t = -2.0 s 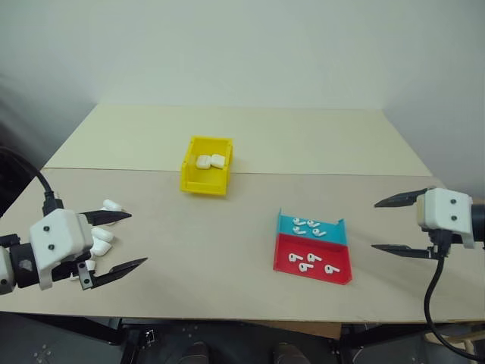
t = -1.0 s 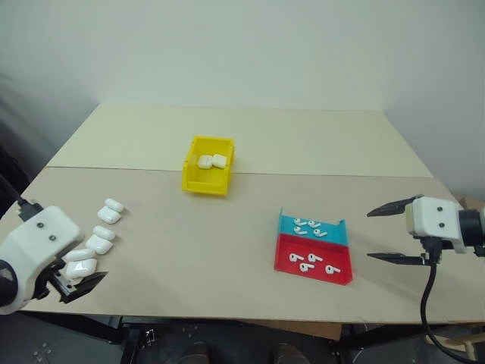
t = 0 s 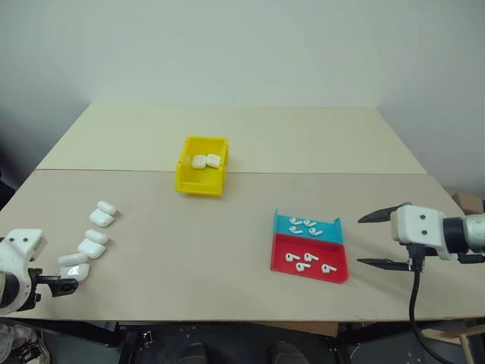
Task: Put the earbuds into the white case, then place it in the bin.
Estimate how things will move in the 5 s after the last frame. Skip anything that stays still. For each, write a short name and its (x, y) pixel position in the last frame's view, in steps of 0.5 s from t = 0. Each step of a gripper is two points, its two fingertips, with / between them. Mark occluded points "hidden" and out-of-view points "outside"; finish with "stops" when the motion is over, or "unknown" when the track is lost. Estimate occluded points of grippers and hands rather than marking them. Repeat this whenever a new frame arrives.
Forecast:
white earbud charging case: (77, 267) (77, 267) (77, 267) (87, 256) (138, 204) (193, 201) (209, 224) (214, 245) (214, 248) stops
left gripper: (59, 280)/(78, 284) (71, 270)/(91, 275) (76, 266)/(95, 271) (83, 256)/(103, 262) (129, 202)/(154, 217) (184, 197)/(209, 217) (201, 217)/(224, 244) (207, 234)/(228, 269) (208, 236)/(229, 273) stops
right gripper: (357, 221)/(356, 259) (358, 226)/(358, 263) (359, 227)/(359, 265) (360, 225)/(359, 263) (361, 214)/(358, 252) (339, 217)/(343, 256) (324, 234)/(330, 274) (323, 249)/(329, 278) (322, 255)/(328, 276) (323, 259)/(327, 275) (324, 260)/(327, 271)

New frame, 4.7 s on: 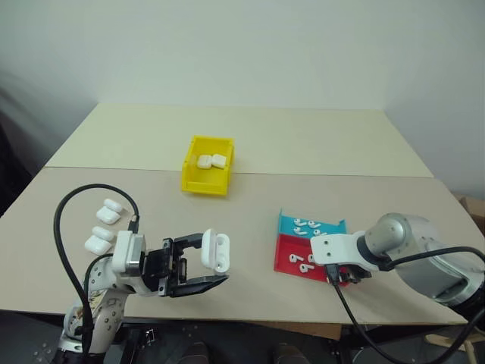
white earbud charging case: (215, 251) (217, 248) (218, 244) (227, 228) (240, 220) (245, 218) (249, 217) (248, 219) (244, 232) (239, 251) (235, 271)
white earbud: hidden hidden (328, 260) (321, 204) (296, 163) (271, 187) (258, 201) (256, 207) (251, 223) (245, 241) (239, 260)
left gripper: (208, 239)/(229, 277) (210, 236)/(230, 273) (211, 233)/(231, 269) (219, 216)/(242, 257) (231, 208)/(255, 250) (236, 207)/(260, 247) (240, 206)/(264, 245) (238, 209)/(262, 247) (235, 220)/(257, 259) (232, 238)/(250, 275) (229, 255)/(244, 292)
right gripper: (323, 261)/(327, 274) (324, 259)/(327, 270) (325, 256)/(327, 266) (318, 198)/(318, 210) (289, 154)/(287, 172) (265, 178)/(264, 195) (252, 192)/(252, 209) (253, 193)/(253, 219) (268, 199)/(269, 228) (292, 210)/(295, 233) (317, 220)/(321, 237)

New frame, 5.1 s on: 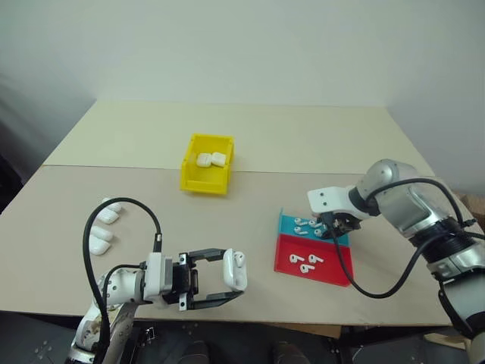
white earbud charging case: (235, 270) (236, 272) (236, 274) (236, 274) (236, 275) (237, 275) (238, 275) (238, 275) (238, 271) (247, 238) (257, 215)
white earbud: (239, 259) (240, 261) (240, 263) (240, 264) (241, 264) (241, 265) (242, 265) (242, 265) (241, 261) (251, 228) (262, 203)
white earbud: (318, 233) (318, 233) (318, 233) (318, 233) (318, 233) (318, 233) (318, 233) (318, 232) (317, 232) (317, 184) (316, 166)
left gripper: (229, 254)/(244, 291) (230, 256)/(244, 293) (231, 257)/(244, 294) (231, 258)/(244, 295) (231, 258)/(244, 295) (232, 258)/(244, 296) (232, 258)/(245, 296) (232, 258)/(245, 295) (232, 255)/(245, 292) (239, 225)/(258, 262) (248, 202)/(271, 241)
right gripper: (317, 220)/(321, 237) (316, 222)/(321, 237) (315, 224)/(320, 237) (315, 225)/(319, 237) (315, 226)/(319, 237) (315, 227)/(318, 237) (315, 227)/(318, 237) (315, 227)/(318, 236) (315, 227)/(317, 236) (316, 178)/(314, 189) (315, 158)/(310, 172)

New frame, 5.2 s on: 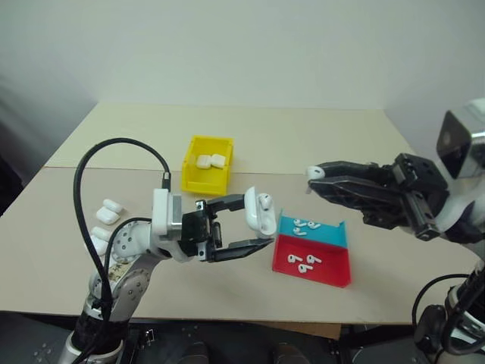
white earbud charging case: (260, 212) (264, 209) (266, 209) (267, 208) (267, 206) (268, 206) (281, 209) (284, 211) (257, 176) (214, 118) (209, 142)
white earbud: (314, 176) (284, 193) (280, 200) (277, 207) (274, 212) (274, 212) (287, 214) hidden hidden hidden hidden
left gripper: (251, 199)/(274, 240) (255, 198)/(277, 236) (257, 198)/(279, 235) (258, 197)/(280, 234) (259, 197)/(280, 231) (259, 197)/(279, 230) (269, 195)/(289, 227) (274, 196)/(290, 227) (249, 166)/(264, 188) (208, 115)/(222, 125) (190, 140)/(207, 155)
right gripper: (314, 166)/(308, 183) (284, 184)/(279, 199) (278, 191)/(275, 206) (273, 197)/(272, 213) (274, 194)/(273, 216) (300, 169)/(299, 190) (262, 195)/(264, 201) (261, 202)/(264, 206) (280, 183)/(282, 186) (302, 153)/(302, 156) (315, 178)/(316, 181)

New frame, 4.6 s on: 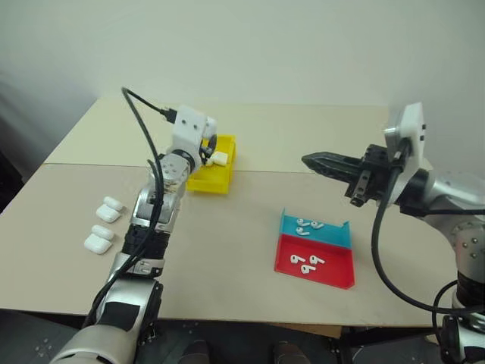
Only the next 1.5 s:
white earbud charging case: (208, 127) (209, 145) (209, 164) (209, 174)
left gripper: (202, 124)/(216, 136) (187, 144)/(205, 160) (173, 163)/(194, 184) (158, 189)/(178, 216)
right gripper: (302, 157)/(303, 160) (319, 184)/(320, 187) (336, 211)/(336, 213) (354, 224)/(354, 227)

